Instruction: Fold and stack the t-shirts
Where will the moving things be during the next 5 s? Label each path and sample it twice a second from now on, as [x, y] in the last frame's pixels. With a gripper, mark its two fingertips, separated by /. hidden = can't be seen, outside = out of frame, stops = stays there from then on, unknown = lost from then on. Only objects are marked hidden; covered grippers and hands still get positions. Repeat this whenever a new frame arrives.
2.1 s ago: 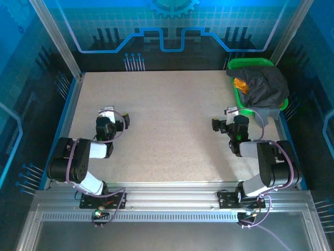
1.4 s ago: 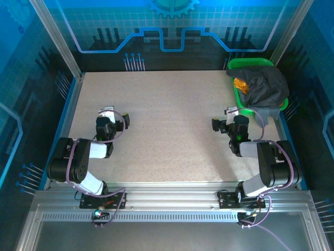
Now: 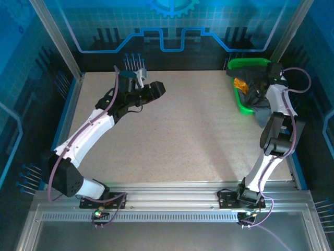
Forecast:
dark grey t-shirt: [262, 86] [260, 82] [257, 78] [226, 83] [170, 96] [156, 111] stops
robot's left gripper: [154, 89]/[163, 85] [154, 89]/[162, 86] [154, 89]/[162, 86] [149, 87]/[158, 83] [117, 89]/[128, 83] [120, 131]/[128, 124] [132, 138]/[137, 133] [129, 125]/[129, 125] [154, 123]/[163, 119] [156, 129]/[166, 129] [155, 126]/[155, 126]
robot's right gripper: [263, 88]/[266, 93] [264, 93]/[264, 93] [264, 75]/[264, 75] [244, 24]/[244, 24] [134, 67]/[137, 67] [176, 95]/[184, 97] [204, 114]/[212, 115] [207, 122]/[207, 122] [211, 116]/[211, 116] stops

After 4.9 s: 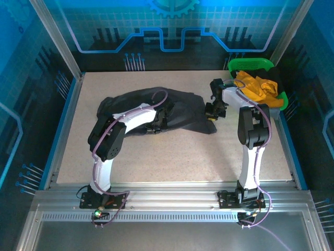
dark grey t-shirt: [156, 112] [156, 111] [156, 111] [156, 111] [156, 111] [156, 111] [154, 113] [158, 120] [159, 122] [159, 122] [160, 116]
robot's left gripper: [156, 127]/[156, 127] [155, 118]/[155, 118] [158, 122]/[158, 122] [149, 127]/[156, 122] [157, 128]/[160, 120] [151, 123]/[152, 123] [114, 125]/[115, 125] [105, 134]/[105, 134] [101, 132]/[101, 131] [101, 134]/[102, 133] [104, 130]/[104, 129]
robot's right gripper: [212, 119]/[212, 119] [212, 117]/[212, 117] [212, 117]/[212, 117] [212, 116]/[212, 116] [211, 116]/[212, 116] [213, 116]/[213, 116] [215, 108]/[215, 108] [224, 134]/[230, 137] [219, 143]/[224, 148] [217, 143]/[221, 147] [216, 131]/[216, 131]

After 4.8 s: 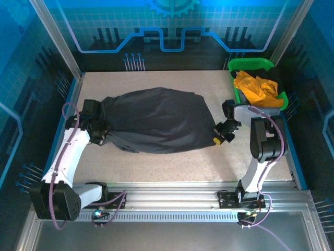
dark grey t-shirt: [159, 122] [161, 106] [164, 90] [164, 76] [161, 59] [159, 73] [162, 111] stops
robot's left gripper: [102, 132]/[102, 132] [105, 100]/[105, 99] [83, 59]/[83, 59] [86, 36]/[86, 36] [90, 21]/[90, 21] [98, 87]/[100, 78] [120, 126]/[125, 119] [115, 130]/[118, 126] [119, 136]/[124, 128] [121, 137]/[125, 131] [119, 135]/[119, 135]
robot's right gripper: [218, 142]/[218, 142] [212, 86]/[212, 86] [240, 41]/[240, 42] [244, 27]/[244, 27] [235, 11]/[235, 11] [253, 69]/[256, 74] [221, 108]/[228, 113] [209, 113]/[214, 116] [213, 113]/[218, 116] [215, 115]/[220, 117] [216, 116]/[221, 118]

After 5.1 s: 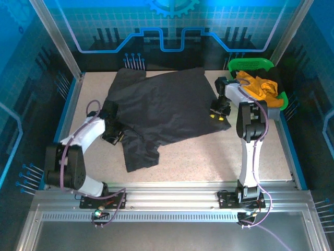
dark grey t-shirt: [161, 112] [160, 114] [160, 114] [162, 114] [165, 115] [168, 116] [169, 118] [167, 121] [166, 122] [166, 118] [168, 111]
robot's left gripper: [118, 136]/[118, 136] [106, 152]/[108, 149] [105, 130]/[109, 125] [125, 121]/[128, 117] [119, 115]/[127, 109] [119, 172]/[128, 164] [128, 172]/[128, 172] [123, 177]/[123, 177] [121, 178]/[121, 177] [120, 178]/[121, 177] [124, 150]/[124, 149]
robot's right gripper: [216, 116]/[221, 118] [217, 118]/[223, 119] [215, 116]/[221, 117] [222, 123]/[228, 124] [225, 127]/[232, 129] [228, 135]/[238, 140] [235, 140]/[243, 146] [239, 143]/[243, 147] [235, 147]/[241, 153] [236, 150]/[236, 150] [236, 129]/[236, 129]

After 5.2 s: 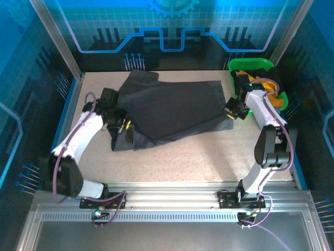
dark grey t-shirt: [168, 109] [168, 107] [168, 106] [168, 106] [168, 106] [168, 106] [168, 106] [167, 112] [167, 122] stops
robot's left gripper: [126, 123]/[126, 122] [124, 108]/[124, 108] [125, 98]/[125, 98] [117, 107]/[125, 100] [108, 143]/[111, 134] [111, 135]/[112, 132] [105, 132]/[105, 132] [102, 138]/[102, 138] [97, 152]/[97, 152] [103, 137]/[109, 128] [126, 143]/[131, 136]
robot's right gripper: [233, 116]/[233, 116] [231, 115]/[231, 115] [231, 114]/[231, 114] [227, 112]/[234, 115] [229, 130]/[237, 135] [229, 129]/[234, 133] [232, 131]/[232, 131] [234, 135]/[234, 135] [235, 157]/[235, 157] [215, 128]/[225, 133] [196, 125]/[205, 128]

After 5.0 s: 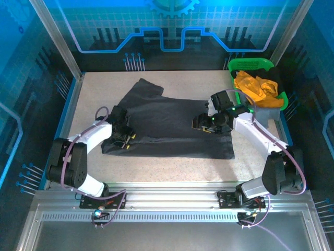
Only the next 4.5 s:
robot's left gripper: [126, 143]/[131, 136] [132, 132]/[132, 132] [148, 118]/[149, 118] [151, 119]/[159, 116] [134, 123]/[139, 119] [146, 122]/[150, 119] [151, 124]/[152, 124] [156, 122]/[156, 122] [149, 123]/[153, 122] [152, 126]/[153, 125]
robot's right gripper: [196, 125]/[205, 128] [198, 123]/[207, 126] [204, 120]/[213, 125] [204, 123]/[212, 127] [197, 129]/[205, 132] stops

